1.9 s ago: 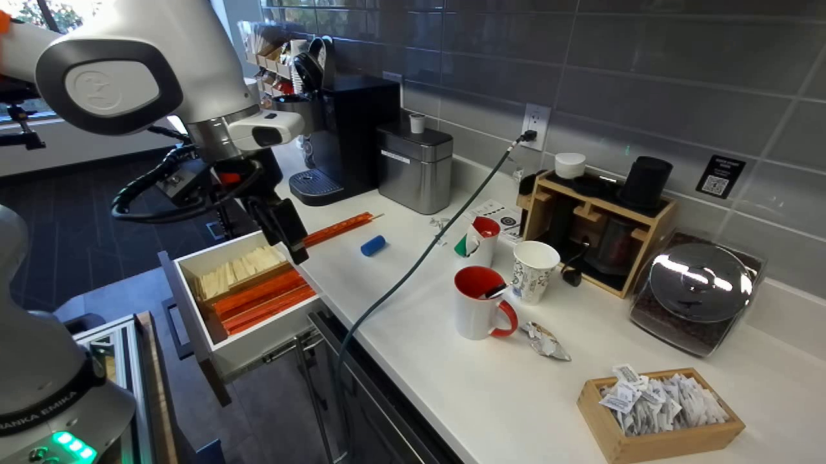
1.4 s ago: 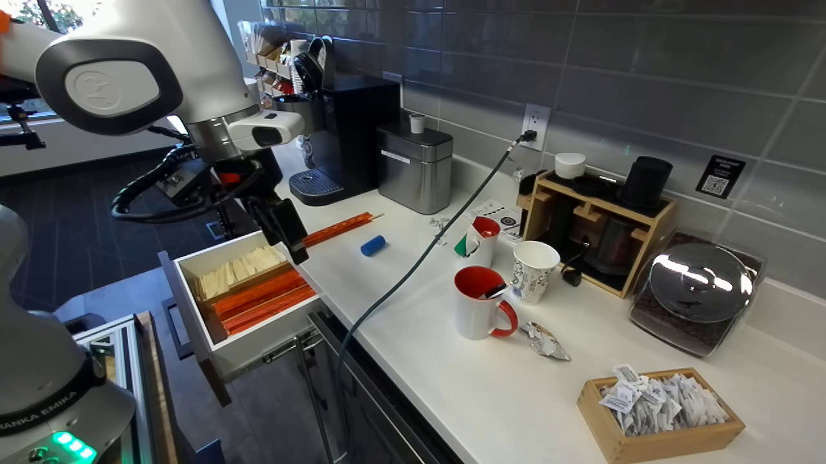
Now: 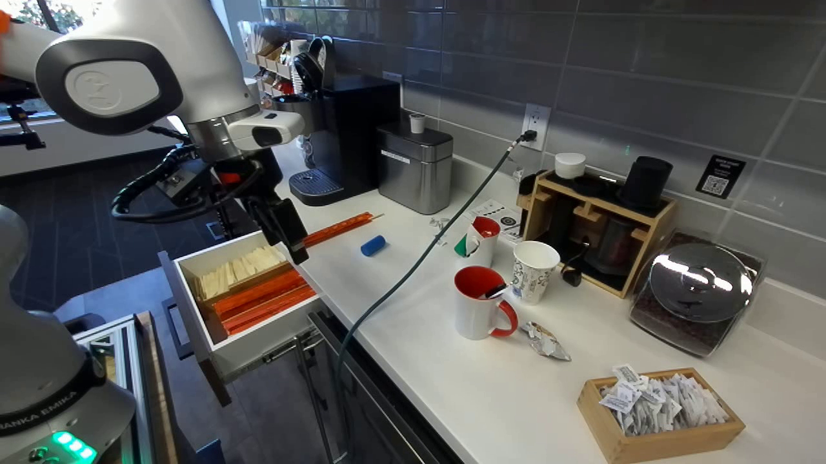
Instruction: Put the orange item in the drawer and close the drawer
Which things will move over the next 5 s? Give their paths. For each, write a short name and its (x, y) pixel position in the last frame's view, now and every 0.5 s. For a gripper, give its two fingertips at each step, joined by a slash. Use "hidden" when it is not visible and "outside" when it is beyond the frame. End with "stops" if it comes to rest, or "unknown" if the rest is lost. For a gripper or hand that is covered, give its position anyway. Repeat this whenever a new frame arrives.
gripper: (303, 261)/(278, 245) (290, 221)/(265, 210) (265, 151)/(239, 149) (273, 134)/(251, 131) (283, 148)/(261, 144) (317, 191)/(297, 184) (328, 222)/(309, 213) (332, 225)/(316, 214) (350, 229)/(338, 216) stops

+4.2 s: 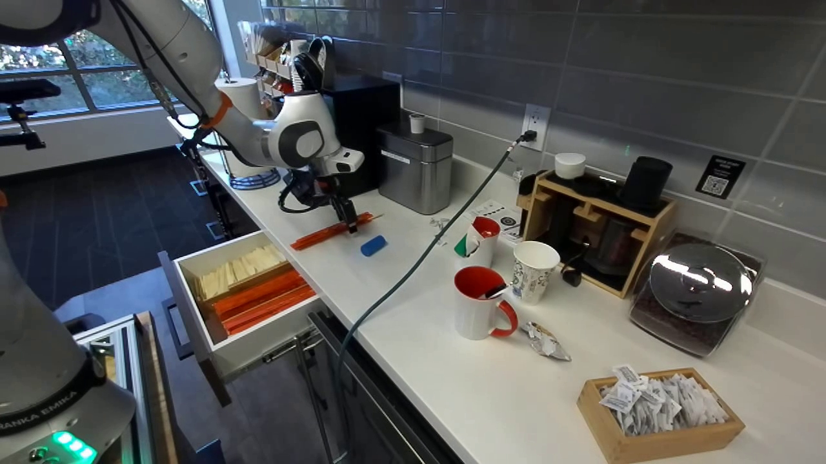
long orange packet: (333, 231) (333, 231) (333, 230) (331, 230) (320, 235) (296, 251) (287, 251) (288, 248) (294, 250) (304, 254) (310, 254)
gripper: (354, 231)/(344, 220) (350, 228)/(337, 217) (347, 230)/(336, 221) (342, 229)/(338, 226) (335, 235)/(333, 233) (309, 253)/(306, 251) (295, 250)/(291, 249) (295, 244)/(291, 243) (307, 241)/(302, 241) (309, 250)/(304, 251) (316, 258)/(311, 259)

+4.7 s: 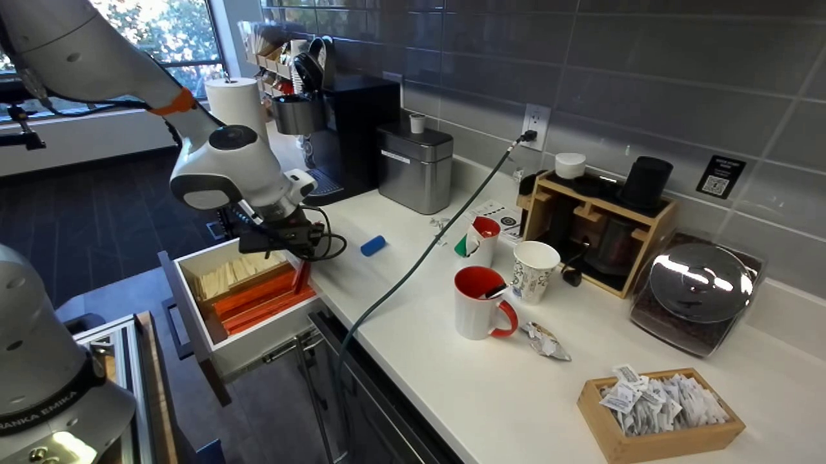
long orange packet: (307, 255) (312, 253) (317, 252) (320, 251) (314, 253) (305, 255) (296, 252) (278, 243) (261, 235) (250, 245) (246, 276)
gripper: (312, 253)/(307, 253) (317, 259)/(312, 259) (320, 250)/(315, 251) (322, 246)/(317, 247) (315, 249)/(310, 251) (309, 254)/(304, 256) (303, 253)/(299, 256) (295, 259)/(291, 261) (269, 236)/(265, 239) (250, 241)/(246, 244) (252, 276)/(247, 278)

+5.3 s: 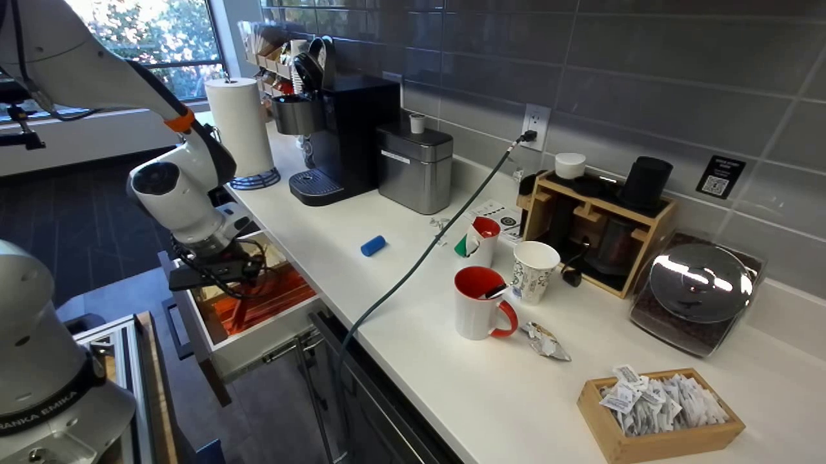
long orange packet: (244, 296) (242, 304) (251, 303) (261, 297) (262, 293) (266, 300) stops
gripper: (253, 283)/(248, 284) (250, 291)/(245, 291) (257, 296)/(252, 295) (269, 290)/(264, 288) (266, 294)/(259, 291) (283, 308)/(260, 299) (281, 276)/(250, 271) (280, 249)/(248, 249) (257, 267)/(226, 264) (224, 279)/(195, 271) (224, 274)/(199, 264)

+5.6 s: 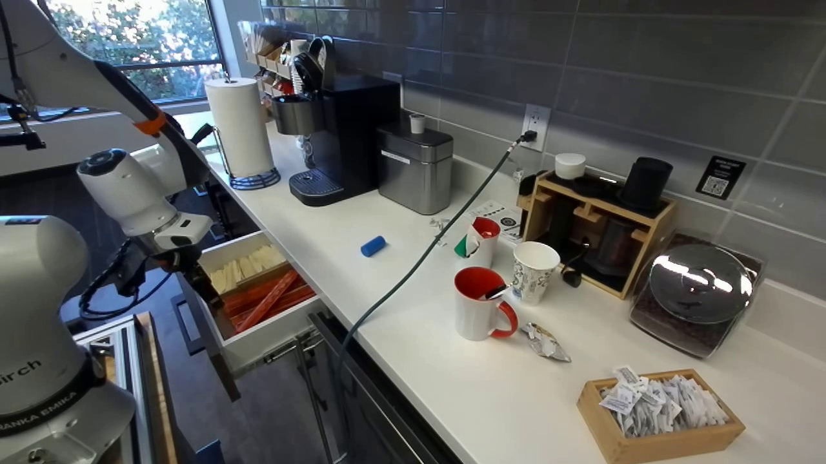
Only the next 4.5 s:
gripper: (220, 305)/(207, 287) (211, 315)/(200, 295) (214, 305)/(206, 284) (198, 292)/(196, 269) (178, 323)/(175, 300) (178, 313)/(176, 289) (200, 285)/(198, 260) (180, 308)/(176, 285) (175, 313)/(170, 291) (181, 312)/(178, 291)

